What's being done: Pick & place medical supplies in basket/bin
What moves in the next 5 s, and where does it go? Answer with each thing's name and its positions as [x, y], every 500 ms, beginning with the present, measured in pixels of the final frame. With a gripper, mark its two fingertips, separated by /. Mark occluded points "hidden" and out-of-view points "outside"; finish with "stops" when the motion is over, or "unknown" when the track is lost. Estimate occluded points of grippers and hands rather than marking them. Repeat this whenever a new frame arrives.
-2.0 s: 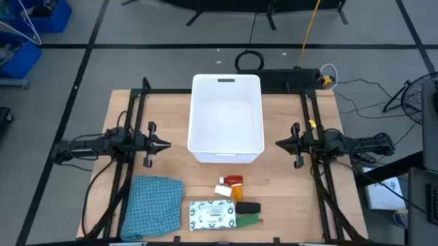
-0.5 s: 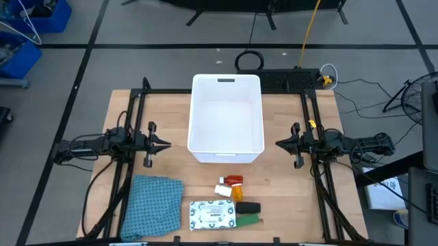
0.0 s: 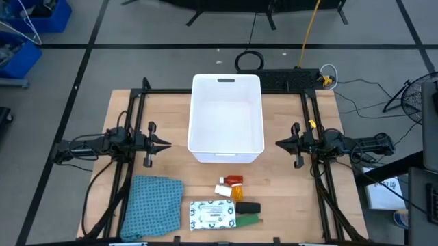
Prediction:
robot's right gripper: [275, 144]/[275, 144] [275, 144]/[275, 144] [275, 144]/[275, 144] [275, 144]/[275, 144] [276, 144]/[276, 144] [278, 143]/[278, 142] [261, 176]/[260, 169] [252, 201]/[251, 191] [247, 212]/[246, 201] [250, 214]/[249, 204] [250, 210]/[249, 205]

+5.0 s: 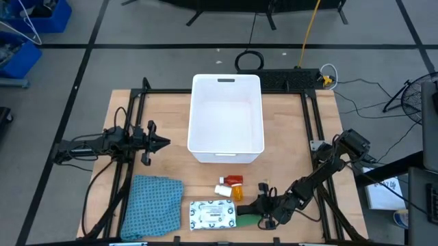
black bottle: [249, 209] [255, 200] [247, 162] [237, 119] [228, 106] [224, 114] [223, 119] [225, 118] [225, 116] stops
robot's right gripper: [250, 210]/[249, 205] [255, 203]/[254, 198] [259, 184]/[258, 178] [242, 118]/[243, 113] [228, 105]/[228, 101] [222, 112]/[222, 108] [223, 121]/[223, 118] [224, 120]/[223, 113] [226, 106]/[226, 96] [254, 99]/[254, 93] [266, 129]/[266, 129]

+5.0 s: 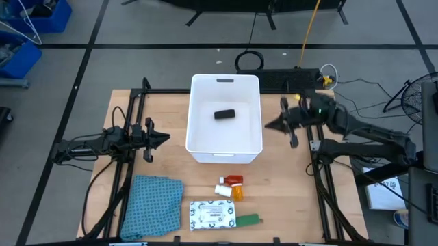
robot's left gripper: [170, 135]/[170, 137] [170, 135]/[170, 137] [170, 139]/[170, 141] [180, 142]/[180, 144] [229, 177]/[229, 179] [250, 207]/[249, 222] [255, 206]/[254, 222] [243, 195]/[241, 212] [226, 186]/[222, 201] [225, 183]/[221, 197] [224, 185]/[220, 197]
robot's right gripper: [266, 126]/[266, 126] [275, 141]/[275, 141] [271, 143]/[271, 143] [271, 140]/[271, 140] [270, 141]/[270, 141] stops

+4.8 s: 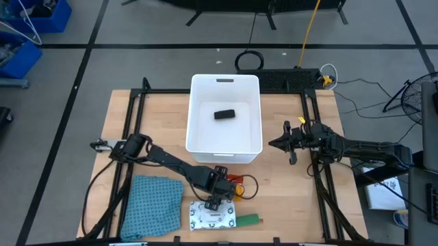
small white bottle: hidden hidden [223, 188] [199, 164] [176, 141] [162, 126] hidden hidden hidden hidden hidden
robot's left gripper: [224, 183]/[220, 197] [223, 189]/[220, 197] [221, 178]/[219, 187] [183, 152]/[185, 163] [167, 131]/[170, 140] [177, 116]/[181, 125] [222, 107]/[226, 116] [236, 114]/[239, 121] [234, 125]/[236, 132] [232, 136]/[234, 143] [230, 135]/[233, 145]

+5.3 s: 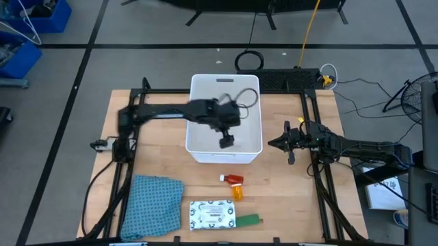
green bottle: [249, 220] [249, 220] [249, 220] [249, 220] [249, 220] [249, 220] [249, 220] [249, 219] [245, 221] [264, 197] [277, 165]
robot's left gripper: [230, 123]/[233, 139] [190, 134]/[190, 138] [182, 153]/[182, 153] stops
robot's right gripper: [268, 143]/[268, 143] [269, 146]/[269, 145] [269, 146]/[269, 145] [273, 144]/[273, 144] [268, 163]/[268, 163] [255, 203]/[251, 191] [254, 226]/[249, 212] [251, 227]/[246, 215] [249, 222]/[248, 219] [265, 199]/[264, 197] [277, 167]/[276, 165]

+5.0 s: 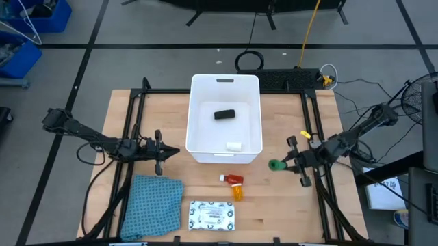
green bottle: [277, 165] [278, 142] [252, 113] [230, 111] [224, 122] [223, 122] [221, 118] [219, 131] [219, 136] stops
robot's right gripper: [277, 167]/[276, 165] [277, 148]/[277, 145] [254, 111]/[254, 108] [227, 112]/[227, 110] [225, 129]/[225, 127] [227, 126]/[227, 125] [222, 112]/[222, 110] [221, 131]/[221, 130] [222, 139]/[222, 137] [224, 135]/[223, 127] [243, 120]/[242, 113]

